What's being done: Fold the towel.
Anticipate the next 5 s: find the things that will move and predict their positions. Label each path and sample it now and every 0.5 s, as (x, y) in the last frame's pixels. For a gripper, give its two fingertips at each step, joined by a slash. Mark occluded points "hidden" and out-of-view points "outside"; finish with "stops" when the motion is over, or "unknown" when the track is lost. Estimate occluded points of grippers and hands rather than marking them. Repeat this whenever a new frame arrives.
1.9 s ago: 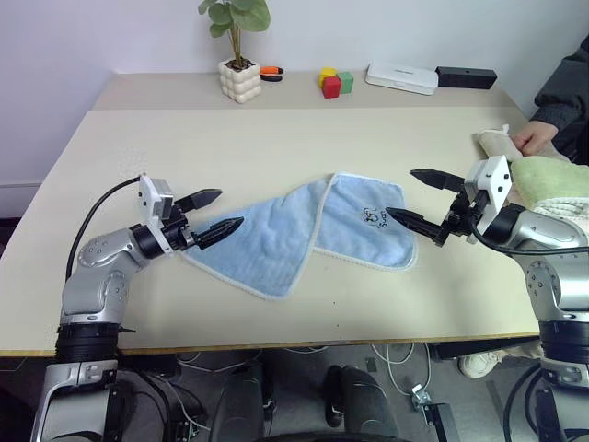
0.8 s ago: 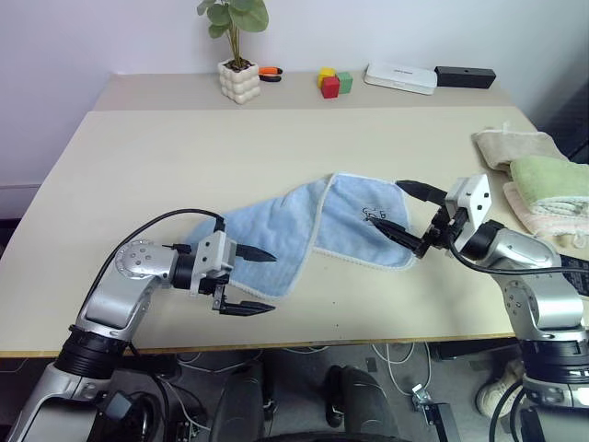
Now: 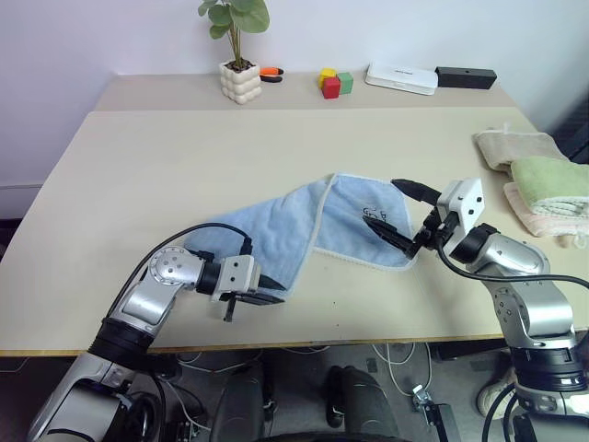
light blue towel: (304, 232) (302, 226) (306, 220) (307, 219) (305, 219) (287, 191) (281, 103) (294, 197) (297, 204) (299, 210) (300, 213)
left gripper: (286, 289)/(285, 301) (277, 264)/(278, 269) (262, 211)/(265, 216) (256, 197)/(259, 202) (232, 177)/(235, 182) (202, 122)/(206, 125) (159, 55)/(163, 59) (190, 179)/(193, 183) (187, 176)/(190, 180) (183, 173)/(186, 176) (184, 172)/(188, 175)
right gripper: (391, 180)/(363, 216) (398, 167)/(366, 201) (397, 174)/(376, 185) (389, 181)/(380, 184) (395, 180)/(390, 183) (394, 135)/(390, 139) (420, 80)/(416, 84) (404, 192)/(400, 196) (410, 190)/(406, 195) (416, 189)/(411, 194) (415, 188)/(410, 192)

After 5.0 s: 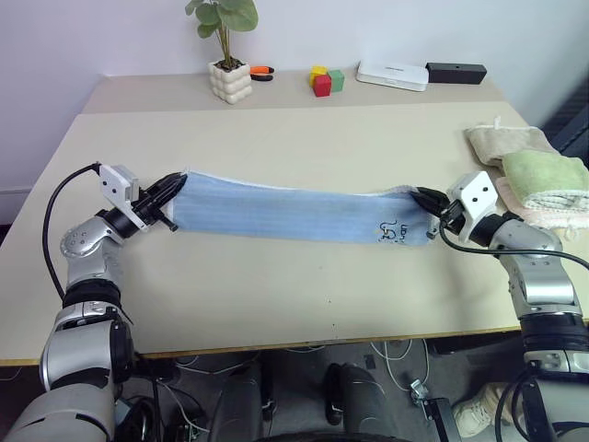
light blue towel: (300, 213) (297, 216) (296, 220) (296, 220) (296, 220) (296, 220) (296, 220) (296, 220) (296, 220) (296, 222) (322, 220)
left gripper: (184, 172)/(188, 175) (186, 180)/(189, 183) (193, 183)/(205, 188) (224, 187)/(232, 191) (256, 192)/(259, 193) (231, 182)/(239, 190) (216, 176)/(233, 193) (224, 177)/(239, 203) (235, 184)/(248, 215) (232, 185)/(246, 216) (230, 179)/(246, 209)
right gripper: (415, 188)/(410, 192) (406, 192)/(401, 198) (400, 193)/(389, 206) (385, 195)/(378, 203) (371, 197)/(368, 201) (397, 208)/(394, 208) (418, 219)/(416, 214) (424, 233)/(420, 223) (416, 237)/(411, 218) (411, 224)/(409, 217) (438, 217)/(436, 212)

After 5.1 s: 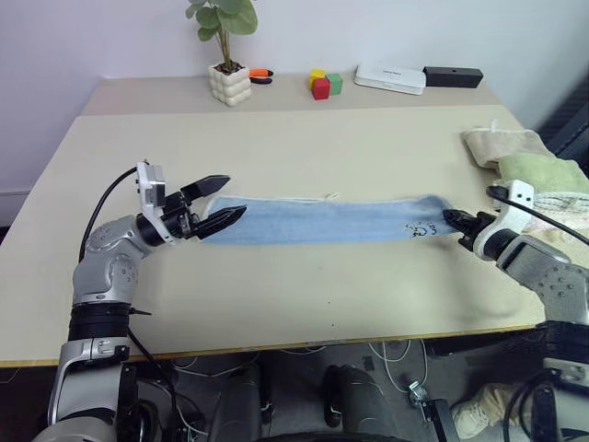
light blue towel: (329, 220) (304, 217) (293, 217) stops
left gripper: (230, 178)/(247, 207) (231, 179)/(247, 209) (227, 180)/(245, 210) (225, 183)/(244, 212) (224, 191)/(243, 216) (217, 220)/(233, 225) (217, 229)/(220, 227) (215, 230)/(219, 224) (214, 222)/(217, 212) (217, 222)/(221, 209) (215, 229)/(219, 207)
right gripper: (445, 215)/(443, 211) (358, 206)/(355, 209) (312, 219)/(310, 222) (311, 204)/(288, 223) (343, 165)/(330, 173) (322, 204)/(315, 209) (332, 187)/(310, 207) (352, 166)/(327, 198) (369, 168)/(343, 202) stops

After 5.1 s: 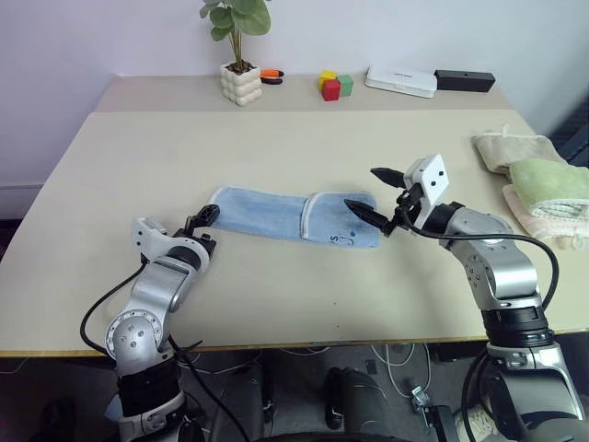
light blue towel: (294, 217) (302, 217) (310, 216) (331, 207) (352, 211) (352, 215) (351, 216) (348, 217) (345, 218) (341, 219) (337, 217)
left gripper: (214, 230)/(218, 206) (222, 212)/(225, 184) (239, 197)/(241, 192) (311, 158)/(314, 161) (395, 191)/(398, 193) (368, 166)/(372, 168) (325, 121)/(329, 122) (317, 139)/(327, 142) (296, 144)/(315, 150) (274, 149)/(303, 157) (263, 159)/(286, 178)
right gripper: (370, 169)/(344, 200) (368, 170)/(341, 201) (372, 168)/(345, 198) (414, 182)/(387, 211) (455, 195)/(425, 227) (441, 170)/(418, 190) (417, 143)/(404, 146) (382, 161)/(378, 161) (390, 174)/(387, 172) (399, 187)/(397, 182) (378, 204)/(375, 198)

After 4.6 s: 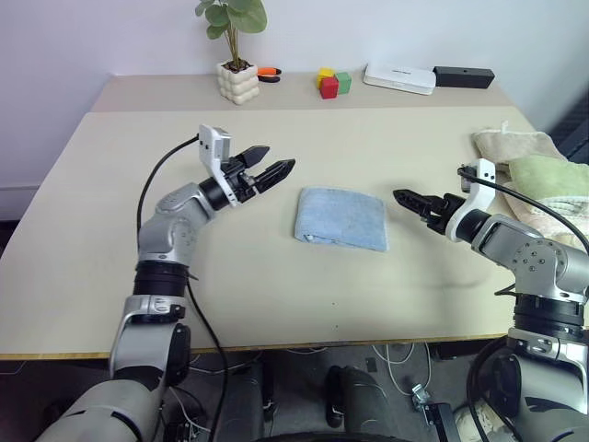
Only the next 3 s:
light blue towel: (341, 219) (336, 217) (330, 215) (390, 211) (494, 217) (468, 233) (468, 239)
left gripper: (270, 147)/(295, 160) (262, 162)/(283, 182) (254, 176)/(271, 204) (261, 180)/(275, 211) (281, 179)/(290, 210) (290, 193)/(296, 227) (295, 206)/(299, 244)
right gripper: (396, 196)/(393, 191) (374, 206)/(370, 200) (352, 217)/(347, 210) (402, 214)/(399, 209) (501, 223)/(499, 217) (476, 247)/(474, 235) (492, 271)/(491, 248)

